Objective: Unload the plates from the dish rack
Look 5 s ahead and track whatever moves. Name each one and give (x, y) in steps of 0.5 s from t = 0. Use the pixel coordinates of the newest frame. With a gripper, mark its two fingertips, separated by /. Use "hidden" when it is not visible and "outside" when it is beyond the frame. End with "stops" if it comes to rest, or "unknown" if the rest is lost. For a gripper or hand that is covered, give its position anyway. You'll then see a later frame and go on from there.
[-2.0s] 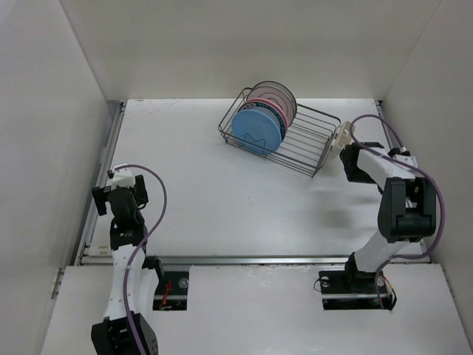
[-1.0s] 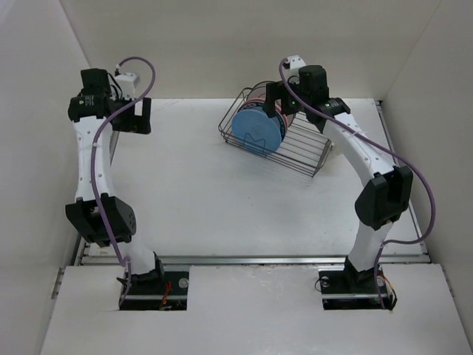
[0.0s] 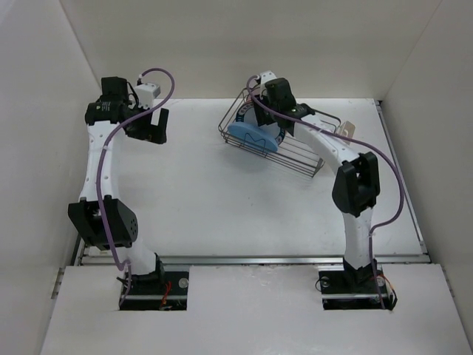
blue plate: (253, 137) (253, 137) (252, 138) (252, 136) (256, 127) (253, 112) (220, 162) (202, 191) (203, 193) stops
white plate with green lettered rim: (260, 124) (260, 124) (260, 124) (260, 124) (260, 124) (259, 122) (259, 122) (259, 122) (259, 122) (259, 120) (261, 107)
robot's left gripper: (140, 133)/(166, 140) (143, 134)/(168, 140) (146, 134)/(171, 140) (147, 136)/(173, 141) (149, 137)/(174, 142) (152, 138)/(177, 142) (155, 146)/(179, 149) (152, 152)/(176, 156) (141, 136)/(169, 139) (141, 144)/(168, 147) (145, 148)/(172, 150)
robot's right gripper: (258, 117)/(269, 113) (247, 121)/(261, 112) (254, 121)/(269, 113) (244, 135)/(260, 122) (264, 129)/(266, 127) (266, 108)/(270, 106) (215, 182)/(217, 180) (214, 185)/(225, 176) (257, 108)/(263, 107) (276, 119)/(281, 118) (279, 119)/(279, 119)

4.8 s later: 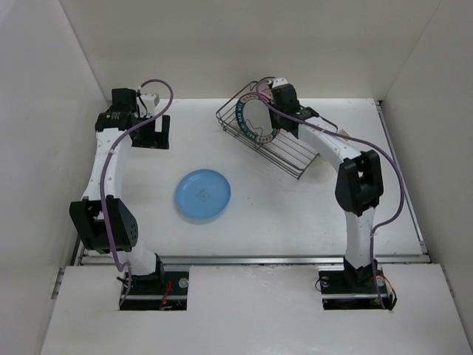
white plate with green lettered rim: (258, 118) (265, 94) (221, 136) (208, 162) (191, 168) (171, 160) (160, 158) stops
pink plate: (262, 114) (262, 114) (262, 114) (262, 114) (262, 114) (262, 114) (261, 106) (258, 87) (229, 105) (206, 162) (202, 193)
robot's left gripper: (142, 144)/(169, 146) (151, 147)/(177, 150) (164, 146)/(187, 149) (181, 161)/(183, 161) (167, 150)/(169, 149) (137, 159)/(138, 158) (135, 169)/(141, 164) (124, 170)/(136, 162) (116, 164)/(131, 156) stops
robot's right gripper: (278, 120)/(278, 120) (288, 104)/(288, 103) (245, 136)/(245, 136) (221, 166)/(221, 166) (215, 151)/(224, 146) (245, 111)/(262, 108) (271, 108)/(287, 107) (284, 107)/(286, 106) (249, 99)/(250, 98) (225, 183)/(232, 177) (223, 163)/(234, 155)

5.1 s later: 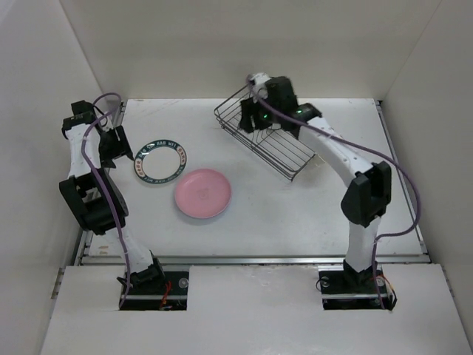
white plate with thin dark rings: (270, 105) (270, 105) (270, 105) (270, 105) (271, 100) (233, 93) (187, 164) (191, 162) (196, 160) (177, 160) (159, 160)
robot's left gripper: (117, 165)/(133, 159) (117, 162)/(133, 157) (115, 162)/(132, 157) (114, 162)/(131, 158) (116, 162)/(133, 158) (145, 148)/(166, 147) (168, 156)/(182, 157) (164, 158)/(181, 161) (167, 154)/(184, 157) (183, 158)/(185, 158) (140, 161)/(141, 159)
robot's right gripper: (238, 127)/(251, 122) (219, 160)/(231, 149) (273, 84)/(284, 84) (282, 101)/(288, 101) (288, 100)/(288, 100) (256, 94)/(256, 94) (207, 157)/(207, 157) (212, 154)/(212, 154) (217, 152)/(217, 151) (213, 152)/(217, 149) (214, 139)/(227, 133)

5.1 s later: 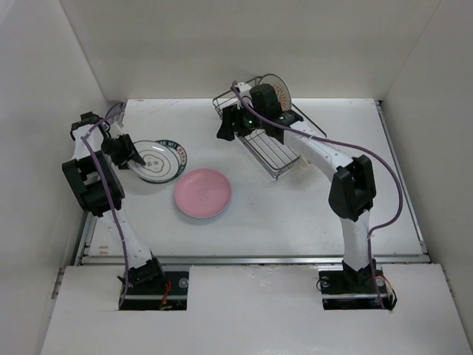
white plate with thin dark rings: (153, 160) (162, 159) (168, 160) (169, 160) (169, 160) (169, 160) (169, 160) (169, 160) hidden hidden hidden
plate with orange sunburst: (274, 99) (274, 99) (274, 99) (277, 94) (219, 98) (195, 158) (193, 152) (156, 151) (168, 159) stops
robot's left gripper: (140, 167)/(145, 163) (134, 159)/(155, 159) (123, 162)/(146, 167) (127, 149)/(152, 150) (162, 141)/(183, 141) (169, 154)/(186, 154) (173, 154)/(175, 154) (138, 159)/(148, 152) (125, 147)/(152, 145) (89, 153)/(119, 148) (83, 159)/(112, 152)
robot's right gripper: (217, 136)/(230, 130) (258, 95)/(279, 96) (281, 99)/(296, 100) (294, 98)/(294, 98) (246, 98)/(246, 98) (217, 151)/(217, 151) (213, 149)/(221, 144) (215, 138)/(227, 131) (216, 137)/(228, 130) (295, 93)/(321, 100) (321, 93)/(346, 105)

